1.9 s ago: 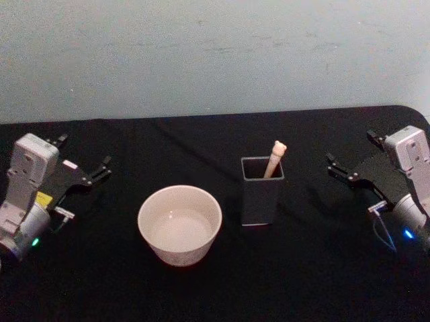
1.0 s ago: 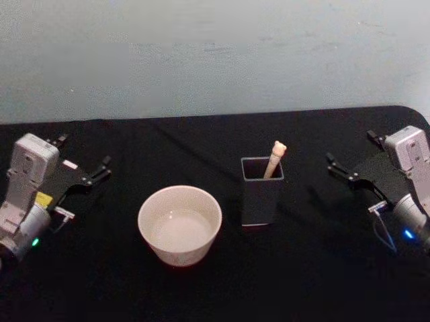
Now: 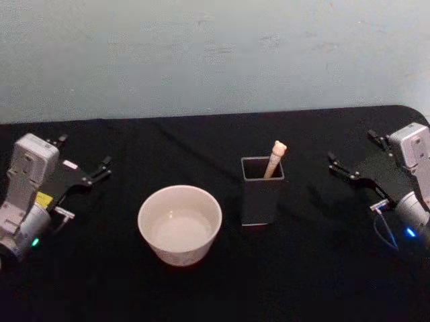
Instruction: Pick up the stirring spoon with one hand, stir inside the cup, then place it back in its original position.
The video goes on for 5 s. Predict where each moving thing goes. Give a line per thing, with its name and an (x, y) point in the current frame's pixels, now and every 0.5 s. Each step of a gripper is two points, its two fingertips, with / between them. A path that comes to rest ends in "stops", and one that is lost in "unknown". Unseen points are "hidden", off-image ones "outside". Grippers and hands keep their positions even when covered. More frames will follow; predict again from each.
robot's right gripper: (333, 155)/(372, 134) (328, 146)/(365, 129) (310, 133)/(346, 117) (289, 134)/(323, 116) (272, 145)/(305, 125) (266, 149)/(298, 131) (263, 153)/(294, 136) (262, 155)/(292, 138) (261, 154)/(291, 138) stops

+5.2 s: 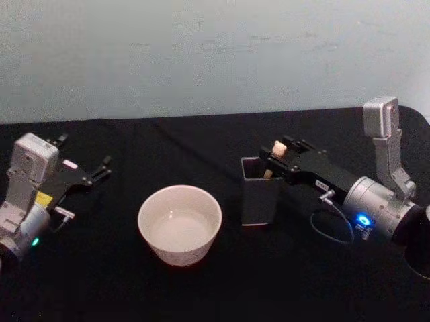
metal spoon with beige bear handle: (267, 177) (268, 177) (269, 174) (270, 167) (271, 160) (279, 144) (282, 129) (276, 118) (256, 127) (236, 145) (217, 166)
robot's right gripper: (265, 151)/(286, 140) (273, 148)/(280, 144) (273, 148)/(280, 144) (272, 146)/(279, 142) (281, 126)/(288, 122) (292, 108)/(299, 105) (301, 90)/(308, 88) (295, 77)/(301, 74) (268, 89)/(274, 85) (243, 108)/(249, 103) (216, 131)/(223, 125)

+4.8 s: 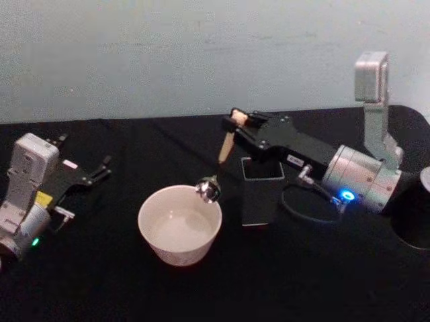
metal spoon with beige bear handle: (223, 157) (207, 180) (199, 193) (186, 203) (179, 197) (190, 189) (190, 198) (187, 210) (188, 207) (190, 200) (192, 193)
robot's right gripper: (227, 121)/(233, 115) (207, 144)/(213, 137) (196, 159)/(202, 151) (180, 171)/(185, 163) (170, 165)/(175, 157) (182, 157)/(187, 150) (193, 166)/(199, 158) (182, 180)/(187, 172) (157, 187)/(162, 178) (161, 177)/(166, 169) (184, 164)/(189, 156)

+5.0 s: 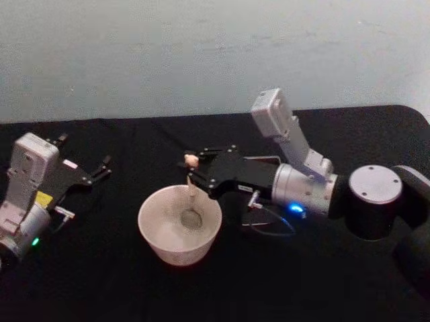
metal spoon with beige bear handle: (192, 193) (197, 208) (183, 217) (173, 211) (179, 201) (194, 201) (187, 215) (167, 219) (166, 205) (182, 196) (188, 203)
robot's right gripper: (184, 164)/(189, 156) (190, 180)/(195, 171) (173, 191)/(178, 182) (158, 184)/(163, 174) (170, 171)/(175, 163) (184, 173)/(189, 165) (177, 189)/(181, 179) (154, 193)/(158, 183) (154, 177)/(158, 168) (171, 166)/(176, 158) (179, 176)/(184, 167)

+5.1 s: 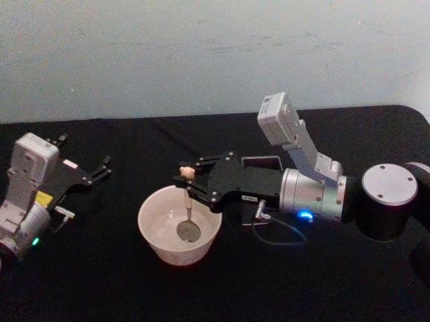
metal spoon with beige bear handle: (189, 205) (183, 204) (184, 182) (193, 157) (214, 127) (236, 126) (257, 118) (271, 118) (276, 127) (270, 145) (265, 163)
robot's right gripper: (178, 177)/(183, 168) (174, 174)/(179, 165) (177, 150)/(182, 142) (187, 125)/(193, 117) (217, 90)/(224, 83) (242, 89)/(249, 83) (266, 80)/(273, 74) (282, 79)/(288, 73) (283, 92)/(289, 87) (272, 111)/(278, 105) (263, 131)/(269, 125)

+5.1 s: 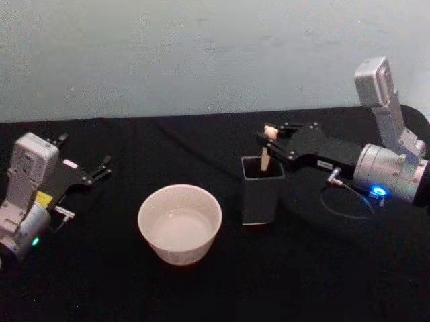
metal spoon with beige bear handle: (264, 166) (261, 178) (261, 180) (262, 180) (263, 179) (266, 177) stops
robot's right gripper: (261, 136)/(267, 129) (256, 149)/(261, 143) (256, 153)/(262, 146) (257, 153)/(262, 146) (254, 154)/(263, 143) (248, 161)/(268, 137) (247, 164)/(271, 135) (258, 130)/(287, 104) (312, 86)/(356, 73) (317, 129)/(360, 117) (316, 136)/(357, 124)

